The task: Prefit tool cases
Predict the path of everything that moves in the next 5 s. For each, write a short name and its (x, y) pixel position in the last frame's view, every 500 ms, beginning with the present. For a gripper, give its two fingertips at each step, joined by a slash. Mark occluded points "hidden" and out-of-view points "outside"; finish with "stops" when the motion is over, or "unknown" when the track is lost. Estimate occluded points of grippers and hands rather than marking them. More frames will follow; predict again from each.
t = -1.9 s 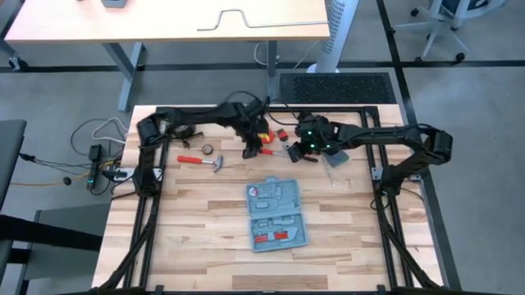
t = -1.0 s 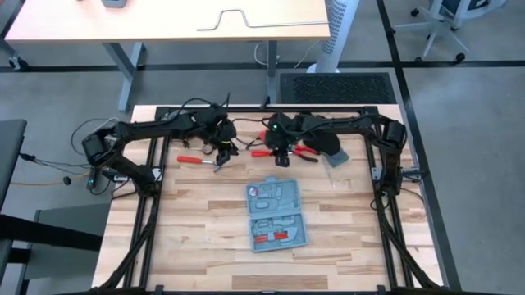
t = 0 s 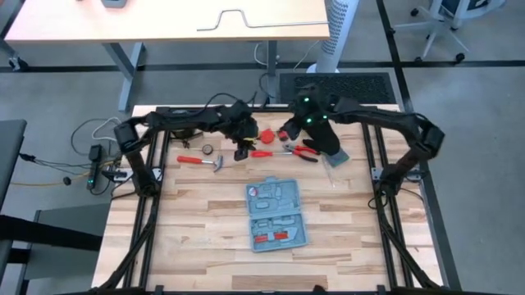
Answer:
red-handled screwdriver: (271, 153) (270, 152) (270, 152) (269, 151) (281, 194) (280, 229) (276, 242) stops
left gripper: (252, 150)/(254, 143) (254, 151)/(255, 145) (256, 153)/(256, 147) (258, 154)/(258, 148) (268, 201)/(266, 195) (267, 235)/(265, 229) (264, 247)/(263, 241) (264, 247)/(263, 241) (268, 246)/(267, 241) (272, 245)/(271, 239) (281, 237)/(281, 233)
right gripper: (281, 133)/(280, 128) (289, 137)/(287, 132) (297, 140)/(295, 136) (305, 144)/(303, 140) (315, 177)/(314, 173) (311, 196)/(310, 191) (308, 202)/(307, 198) (306, 204)/(305, 200) (304, 210)/(303, 206) (304, 220)/(303, 216) (302, 231)/(301, 226)

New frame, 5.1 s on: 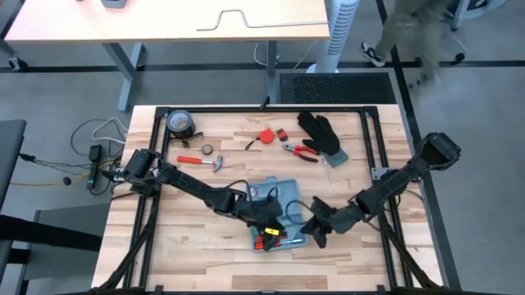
left gripper: (283, 235)/(283, 231) (267, 244)/(267, 240) (267, 246)/(267, 242) (278, 236)/(278, 232) (293, 182)/(288, 175) (295, 182)/(292, 175) (288, 186)/(285, 179) (281, 190)/(278, 183) (253, 180)/(251, 171) (224, 169)/(224, 159) (210, 167)/(211, 157)
right gripper: (301, 233)/(300, 229) (286, 243)/(285, 239) (288, 245)/(286, 241) (285, 229)/(284, 225) (300, 184)/(299, 179) (316, 168)/(315, 164) (297, 175)/(296, 171) (278, 182)/(277, 179) (279, 169)/(279, 166) (280, 156)/(280, 153) (281, 156)/(281, 153)

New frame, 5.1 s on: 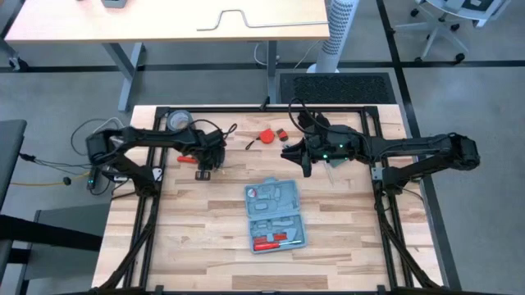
red-handled claw hammer: (200, 161) (202, 166) (216, 180) (238, 200) (253, 211) (267, 223) (271, 229) stops
left gripper: (208, 167)/(209, 157) (210, 167)/(208, 161) (225, 177)/(222, 172) (248, 197)/(245, 193) (262, 210)/(260, 205) (277, 223)/(276, 218) (281, 230)/(280, 225) (278, 233)/(277, 228) (279, 233)/(278, 228) (281, 234)/(280, 227) (270, 233)/(270, 229)
right gripper: (281, 157)/(281, 153) (282, 159)/(281, 156) (288, 160)/(288, 157) (299, 159)/(298, 155) (309, 163)/(308, 160) (320, 168)/(319, 164) (324, 172)/(323, 168) (324, 174)/(323, 170) (323, 177)/(323, 174) (309, 200)/(308, 197) (295, 231)/(294, 228)

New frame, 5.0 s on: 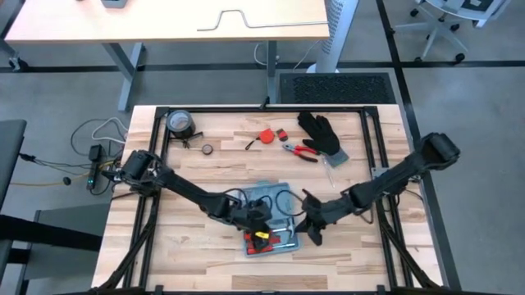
left gripper: (270, 233)/(270, 229) (264, 234)/(264, 229) (267, 231)/(267, 227) (268, 229)/(268, 225) (276, 211)/(275, 207) (283, 193)/(283, 188) (286, 182)/(285, 178) (286, 181)/(285, 177) (286, 181)/(285, 177) (286, 181)/(285, 177) (264, 173)/(264, 169)
right gripper: (295, 231)/(294, 228) (293, 243)/(291, 239) (288, 230)/(286, 227) (285, 229)/(284, 226) (285, 215)/(284, 212) (285, 201)/(285, 197) (283, 188)/(283, 185) (282, 185)/(281, 182) (282, 185)/(281, 182) (283, 185)/(282, 182) (301, 178)/(300, 175)

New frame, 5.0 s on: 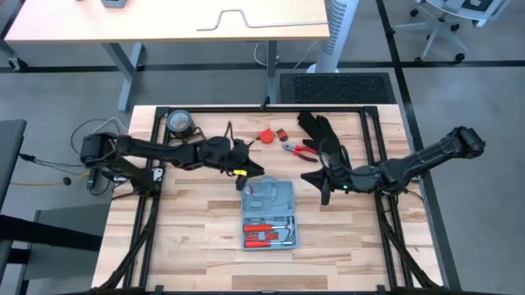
red-handled screwdriver: (268, 243) (268, 243) (268, 243) (268, 244) (265, 244) (262, 235) (261, 235) (261, 235) (262, 237) stops
left gripper: (264, 173)/(264, 169) (262, 174)/(262, 169) (248, 186)/(247, 182) (235, 199)/(235, 195) (239, 198)/(239, 194) (244, 187)/(244, 183) (243, 190)/(243, 186) (243, 198)/(243, 194) (247, 189)/(247, 185) (250, 180)/(250, 176) (257, 165)/(257, 160)
right gripper: (301, 178)/(300, 175) (297, 178)/(296, 175) (303, 189)/(302, 186) (305, 200)/(304, 196) (293, 205)/(291, 201) (294, 198)/(292, 194) (298, 199)/(296, 195) (304, 192)/(302, 188) (305, 186)/(303, 181) (306, 180)/(304, 175) (305, 167)/(303, 162)

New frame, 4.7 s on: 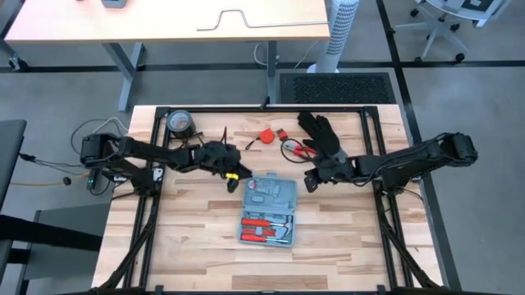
left gripper: (252, 176)/(252, 172) (261, 157)/(261, 152) (270, 138)/(270, 133) (264, 126)/(264, 122) (264, 135)/(264, 131) (266, 147)/(268, 142) (266, 153)/(267, 149) (263, 154)/(265, 150) stops
right gripper: (306, 177)/(304, 172) (304, 161)/(302, 155) (302, 144)/(299, 138) (298, 150)/(295, 144) (295, 152)/(292, 145) (296, 158)/(293, 151) (299, 159)/(300, 149) (300, 154)/(305, 144) (303, 149)/(308, 141) stops

